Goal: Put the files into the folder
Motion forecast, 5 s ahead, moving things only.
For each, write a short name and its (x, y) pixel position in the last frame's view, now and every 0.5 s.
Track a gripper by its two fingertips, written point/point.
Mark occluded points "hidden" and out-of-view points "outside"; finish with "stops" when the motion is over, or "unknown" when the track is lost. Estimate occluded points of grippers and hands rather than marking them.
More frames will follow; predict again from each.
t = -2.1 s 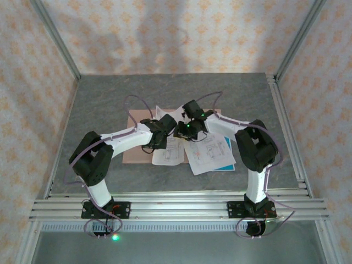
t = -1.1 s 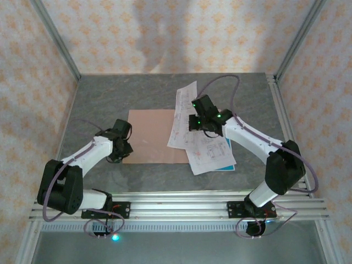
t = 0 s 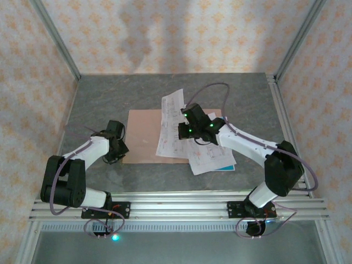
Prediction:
white technical drawing sheet: (174, 125) (168, 129) (162, 131) (157, 132) (152, 133) (149, 133) (148, 133) stops
robot's right gripper: (181, 130)/(181, 130) (179, 131)/(179, 131) (173, 134)/(173, 134) (170, 136)/(170, 136) (164, 136)/(164, 136) (162, 137)/(162, 137) (160, 137)/(160, 137) (158, 137)/(158, 137) (158, 138)/(158, 138) (158, 139)/(158, 139) (156, 139)/(162, 139)

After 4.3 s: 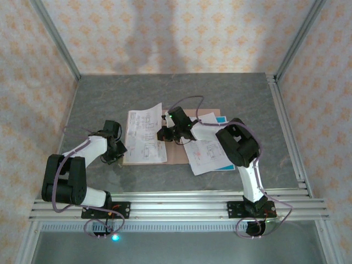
white drawing sheet with red stamp: (205, 143) (206, 143) (206, 143) (206, 142) (206, 142) (199, 140) (200, 140) (203, 139) stops
blue booklet: (210, 143) (210, 143) (210, 143) (211, 142) (210, 142) (203, 140) stops
open brown folder: (174, 136) (175, 136) (175, 136) (175, 136) (174, 136) (166, 136) stops
robot's left gripper: (120, 157)/(120, 157) (120, 157)/(120, 157) (120, 154)/(120, 154) (134, 153)/(134, 153) (136, 157)/(136, 157) (129, 159)/(129, 159) stops
robot's right gripper: (157, 138)/(157, 138) (157, 140)/(159, 140) (163, 134)/(172, 135) (177, 149)/(178, 149) (179, 152)/(179, 152) (173, 152)/(173, 152) (178, 150)/(178, 150) (182, 148)/(182, 148) (183, 145)/(186, 146) (173, 136)/(173, 136) (173, 140)/(173, 140)

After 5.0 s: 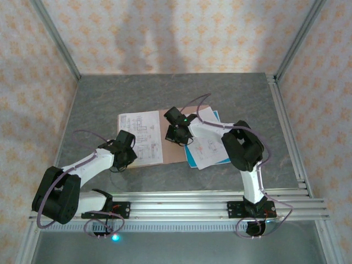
robot's left gripper: (128, 160)/(128, 160) (128, 160)/(128, 160) (128, 159)/(128, 159) (127, 158)/(127, 158) (126, 159)/(126, 159) (125, 160)/(126, 159) (140, 153)/(147, 149) (181, 170)/(188, 167) (188, 168)/(194, 165) (188, 167)/(188, 167) (190, 160)/(190, 160)
robot's right gripper: (173, 140)/(173, 140) (172, 141)/(172, 141) (173, 142)/(173, 142) (174, 141)/(174, 141) (185, 131)/(185, 131) (184, 134)/(185, 135) (208, 140)/(210, 141) (215, 146)/(219, 148) (221, 149)/(225, 151) (221, 148)/(225, 150) (222, 146)/(226, 148)

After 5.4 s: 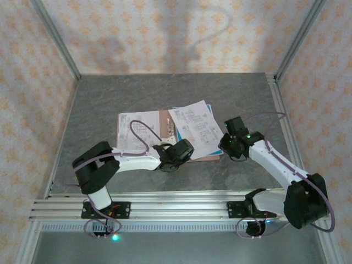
robot's left gripper: (183, 156)/(183, 156) (179, 156)/(179, 156) (177, 158)/(177, 158) (174, 159)/(181, 155) (167, 150)/(169, 147) (162, 155)/(162, 154) stops
robot's right gripper: (223, 146)/(226, 149) (223, 146)/(226, 148) (222, 145)/(225, 148) (208, 137)/(211, 139) (195, 139)/(198, 141) (192, 139)/(196, 142) (190, 140)/(194, 143) (193, 142)/(197, 144) (188, 142)/(191, 144) stops

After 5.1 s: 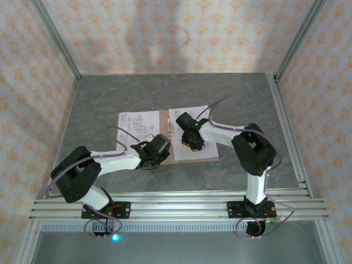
robot's left gripper: (164, 154)/(164, 153) (164, 153)/(164, 153) (164, 153)/(164, 153) (164, 153)/(164, 153) (164, 153)/(165, 153) (169, 156)/(171, 154) (172, 156)/(175, 154) (174, 156)/(175, 155) stops

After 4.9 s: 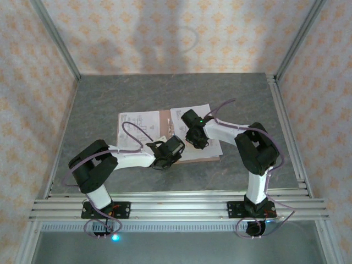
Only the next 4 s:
robot's left gripper: (174, 156)/(174, 156) (176, 156)/(176, 156) (176, 157)/(176, 157) (174, 159)/(174, 159) (173, 158)/(173, 158) (173, 158)/(173, 158) (172, 158)/(172, 158) (167, 156)/(171, 154) (160, 151)/(163, 149)

